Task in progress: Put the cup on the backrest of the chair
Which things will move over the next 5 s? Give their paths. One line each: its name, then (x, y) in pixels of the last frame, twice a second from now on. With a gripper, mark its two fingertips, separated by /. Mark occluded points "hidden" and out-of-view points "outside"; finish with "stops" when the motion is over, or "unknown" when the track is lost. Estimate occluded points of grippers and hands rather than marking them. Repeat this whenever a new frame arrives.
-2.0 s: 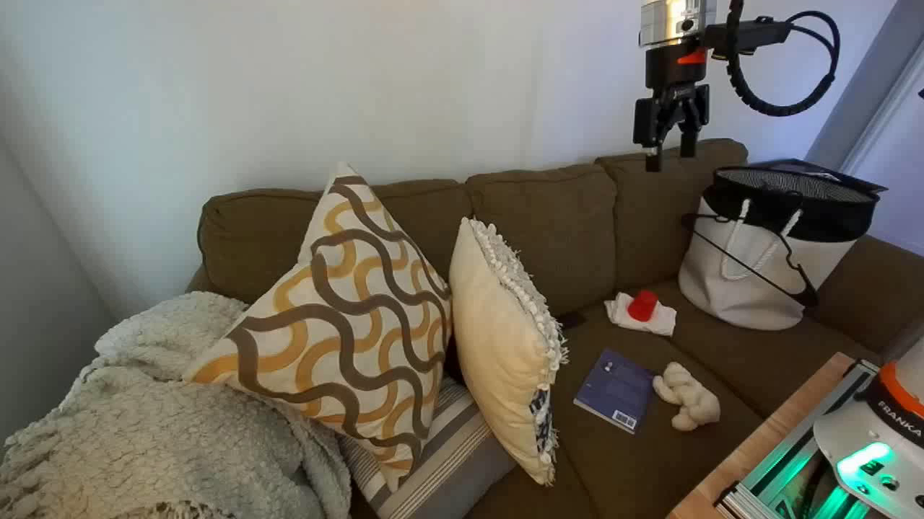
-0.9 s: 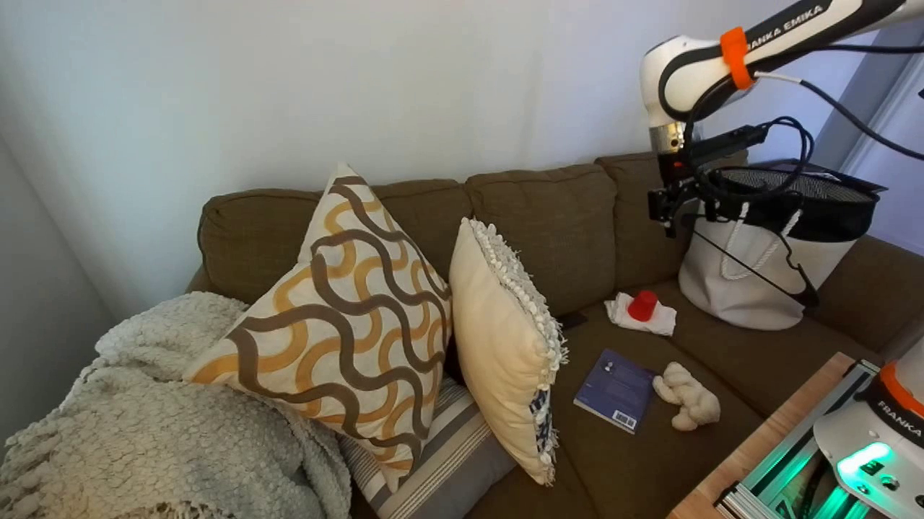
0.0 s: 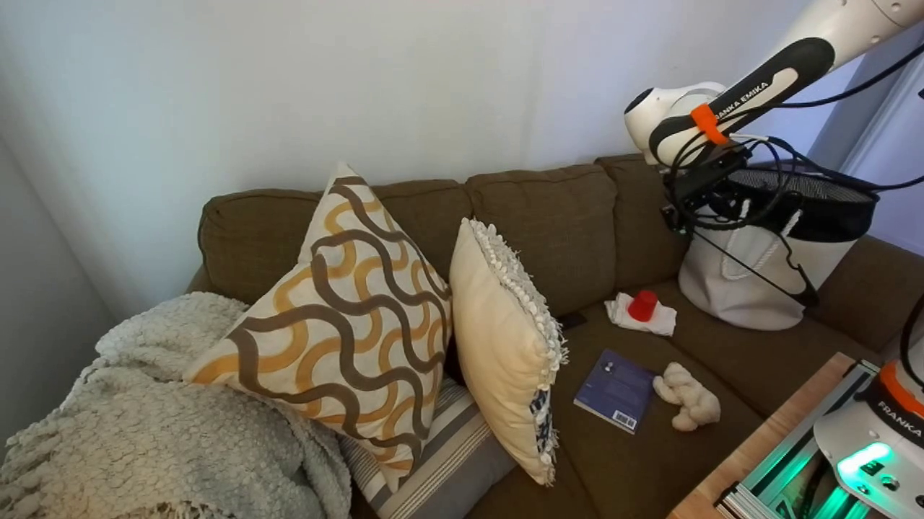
gripper: (731, 215)/(694, 237) (728, 218)/(687, 230) (738, 234)/(699, 238) (713, 240)/(676, 238) (716, 298)/(679, 295) (707, 306)/(673, 307) (688, 306)/(656, 303) (683, 324)/(653, 313) (672, 316)/(644, 302) (660, 318)/(632, 306) (661, 312)/(634, 300)

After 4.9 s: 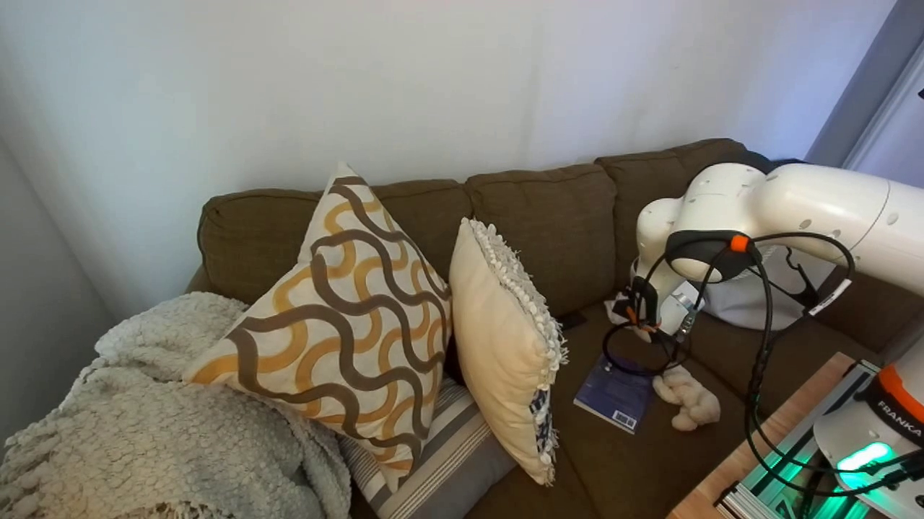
gripper: (660, 314)/(633, 302) (664, 299)/(640, 288) (666, 299)/(647, 291) (670, 301)/(642, 289) (672, 299)/(644, 288) (673, 299)/(644, 289) (659, 296)/(632, 284) (669, 296)/(641, 284) (677, 301)/(649, 289) (677, 302)/(648, 291) (649, 312)/(623, 300)

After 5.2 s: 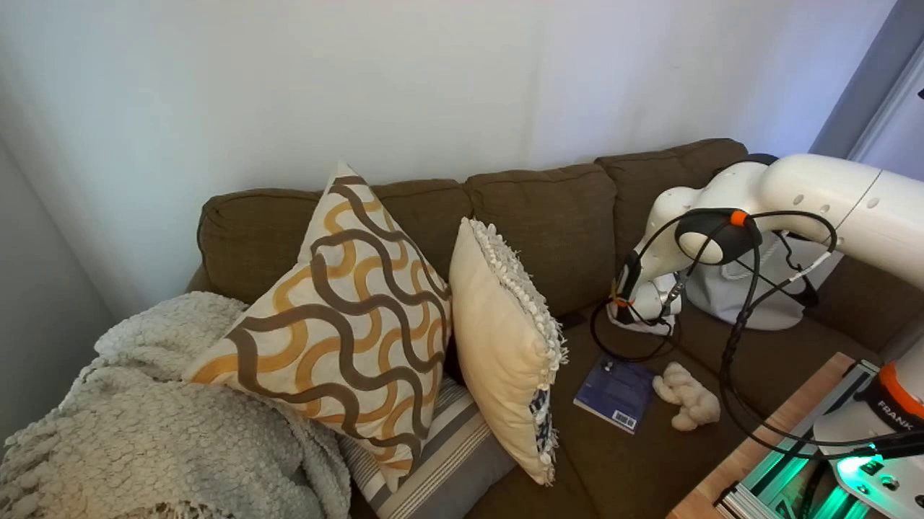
red plastic cup: hidden (641, 308) (641, 308) (641, 308) (641, 308) (641, 308) (641, 308) (642, 300) (645, 274) (649, 236) (636, 205)
gripper: (649, 307)/(623, 295) (674, 301)/(647, 291) (678, 298)/(650, 287) (661, 294)/(634, 283) (657, 300)/(630, 291) (658, 297)/(630, 288) (659, 303)/(636, 296) (657, 302)/(637, 296) (659, 266)/(639, 262) (665, 214)/(644, 209) (656, 198)/(636, 193)

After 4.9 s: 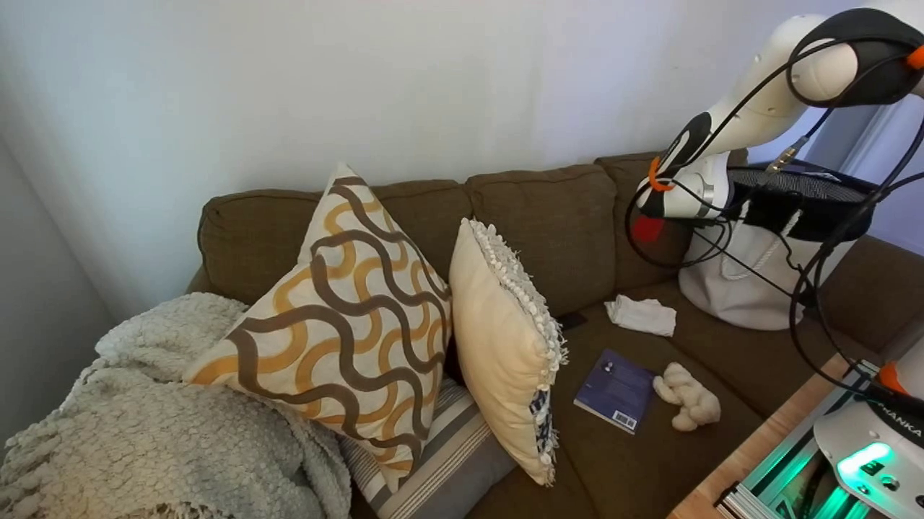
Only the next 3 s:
red plastic cup: (647, 226) (607, 159) (574, 146) (568, 148) (566, 154) (565, 159) (563, 164)
gripper: (663, 215)/(642, 211) (627, 134)/(608, 130) (588, 141)/(569, 134) (581, 140)/(563, 134) (582, 147)/(563, 142) stops

